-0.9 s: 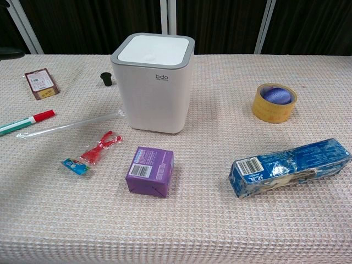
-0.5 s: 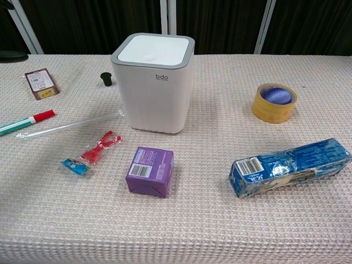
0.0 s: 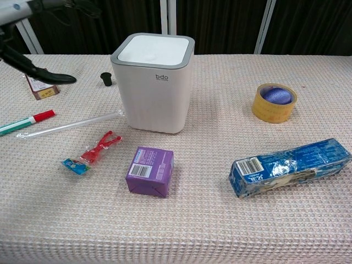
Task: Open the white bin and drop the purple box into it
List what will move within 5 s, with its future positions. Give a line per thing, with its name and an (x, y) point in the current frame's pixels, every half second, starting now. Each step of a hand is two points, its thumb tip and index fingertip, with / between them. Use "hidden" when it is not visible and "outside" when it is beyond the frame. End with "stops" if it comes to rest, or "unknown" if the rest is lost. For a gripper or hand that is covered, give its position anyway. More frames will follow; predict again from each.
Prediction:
purple box: (150, 172) (150, 172) (150, 172) (150, 172) (150, 172) (150, 172) (150, 172) (148, 168) (137, 134) (119, 39) (145, 22)
white bin with hinged lid: (153, 82) (153, 82) (153, 81) (153, 78) (155, 68) stops
five-fingered robot hand: (76, 80)/(100, 14) (118, 98)/(136, 45) (122, 100)/(139, 46) (111, 75)/(130, 5) (48, 106)/(71, 36) (115, 167)/(153, 106) (136, 189)/(182, 137) (138, 187)/(173, 153) (128, 156)/(160, 119) (114, 68)/(142, 16) (142, 42)/(160, 3)

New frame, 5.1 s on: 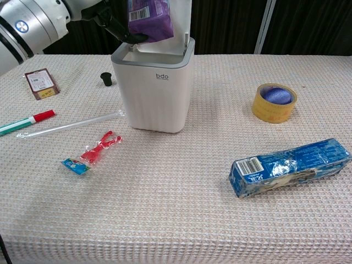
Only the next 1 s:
purple box: (151, 18) (162, 30) hidden
five-fingered robot hand: (148, 37)/(164, 0) (156, 50)/(173, 0) (125, 51)/(137, 0)

